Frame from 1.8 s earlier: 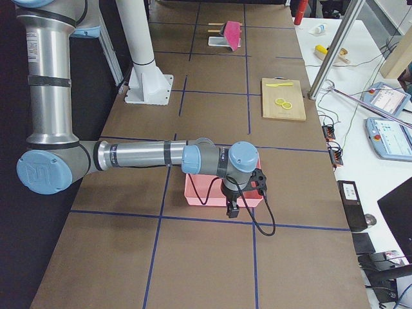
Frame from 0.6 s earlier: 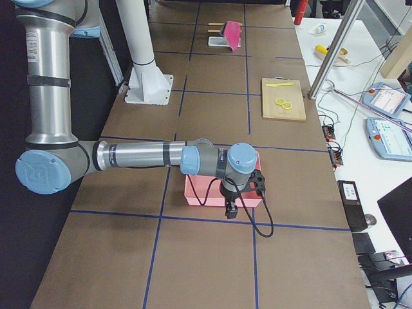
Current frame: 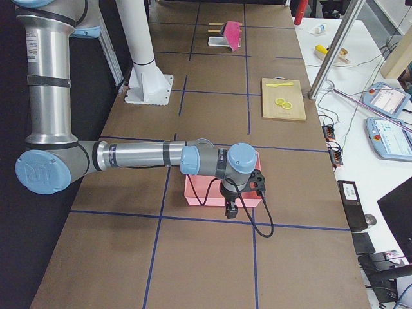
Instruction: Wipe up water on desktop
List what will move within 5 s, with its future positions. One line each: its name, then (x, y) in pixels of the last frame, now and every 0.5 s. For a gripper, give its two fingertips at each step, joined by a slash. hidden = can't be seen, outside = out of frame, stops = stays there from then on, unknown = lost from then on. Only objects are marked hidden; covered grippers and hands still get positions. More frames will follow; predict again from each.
pink and grey cloth: (231, 34) (231, 34) (231, 34) (231, 34) (231, 34) (231, 34) (232, 31) (234, 29) (233, 36) (232, 47) (232, 60)
robot's left gripper: outside (236, 2)/(233, 7) (230, 16)/(228, 21) (226, 20)/(225, 26) (226, 23)/(225, 27) (226, 25)/(225, 28) (228, 24)/(228, 24) (230, 18)/(230, 18) (231, 21)/(231, 22) (219, 42)/(219, 43) (221, 56)/(221, 56)
robot's right gripper: (223, 192)/(228, 214) (223, 192)/(227, 214) (223, 192)/(227, 214) (222, 193)/(226, 215) (221, 194)/(225, 216) (221, 194)/(224, 216) (221, 194)/(224, 216) (221, 191)/(225, 213) (222, 174)/(226, 196) (224, 147)/(229, 168) (232, 122)/(236, 140)

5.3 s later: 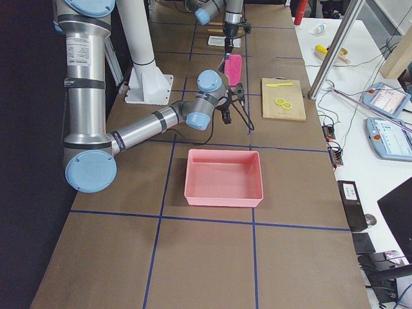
pink and grey cloth: (232, 69) (228, 76) (227, 83) (226, 84) (224, 85) (222, 86) (218, 87) (216, 87) stops
robot's left gripper: (224, 62)/(224, 62) (219, 69)/(219, 69) (220, 76)/(220, 76) (219, 78)/(219, 78) (216, 78)/(216, 79) (214, 79)/(214, 79) (211, 80)/(211, 80) (208, 81)/(209, 81) (208, 80)/(208, 81) (207, 78)/(208, 79) (209, 68)/(214, 71)
robot's right gripper: (227, 103)/(230, 120) (220, 83)/(225, 99) (216, 78)/(223, 91) (211, 78)/(220, 89) (209, 77)/(217, 87) (207, 77)/(215, 86) (208, 78)/(215, 86) (208, 78)/(215, 86) (210, 81)/(214, 85) stops

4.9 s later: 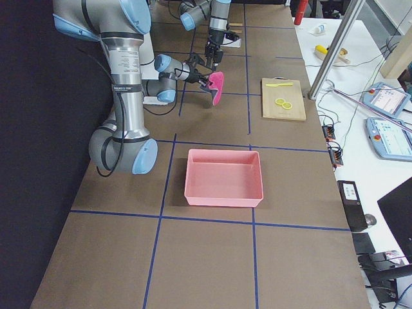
pink and grey cloth: (214, 87) (217, 101) (219, 114) (213, 115) (209, 112) (210, 110) (211, 109) (210, 107) (208, 104) (208, 109) (204, 129)
robot's left gripper: (207, 71)/(211, 73) (217, 52)/(223, 54) (230, 41)/(234, 44) (234, 33)/(236, 37) (234, 31)/(236, 35) (234, 30)/(236, 34) (234, 30)/(236, 34) (235, 28)/(237, 32) stops
robot's right gripper: (211, 83)/(212, 84) (214, 92)/(215, 93) (221, 109)/(221, 110) (212, 116)/(213, 118) (211, 101)/(211, 102) (213, 98)/(212, 99) (217, 118)/(217, 119) (214, 122)/(214, 123) (211, 101)/(211, 102) (212, 108)/(212, 108) (209, 131)/(209, 132)

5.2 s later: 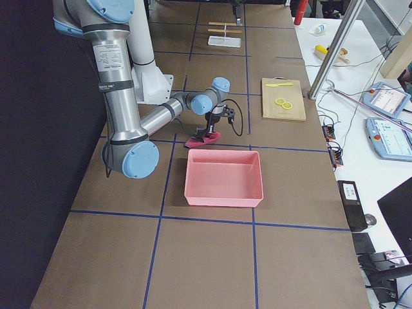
pink and grey cloth: (202, 138) (206, 119) (209, 108) (211, 115) (214, 132) (218, 149) (221, 168) (225, 186) stops
robot's left gripper: (235, 25)/(237, 29) (235, 25)/(237, 29) (235, 25)/(237, 29) (235, 25)/(237, 29) (234, 25)/(236, 29) (234, 25)/(236, 29) (235, 25)/(237, 28) (235, 24)/(237, 28) (238, 11)/(236, 18) outside/(237, 2) outside
robot's right gripper: (208, 135)/(208, 136) (213, 116)/(213, 116) (213, 101)/(213, 102) (215, 107)/(215, 108) (225, 110)/(225, 111) (224, 142)/(224, 143) (226, 166)/(226, 168) (228, 161)/(229, 175) (234, 169)/(235, 190) (232, 187)/(235, 209) (230, 190)/(233, 213)

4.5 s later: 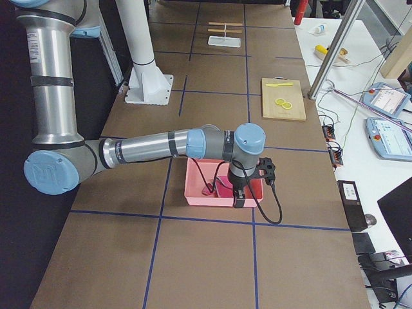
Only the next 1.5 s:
robot's right gripper: (232, 186)/(235, 209) (230, 190)/(233, 213) (227, 192)/(230, 215) (226, 193)/(228, 216)

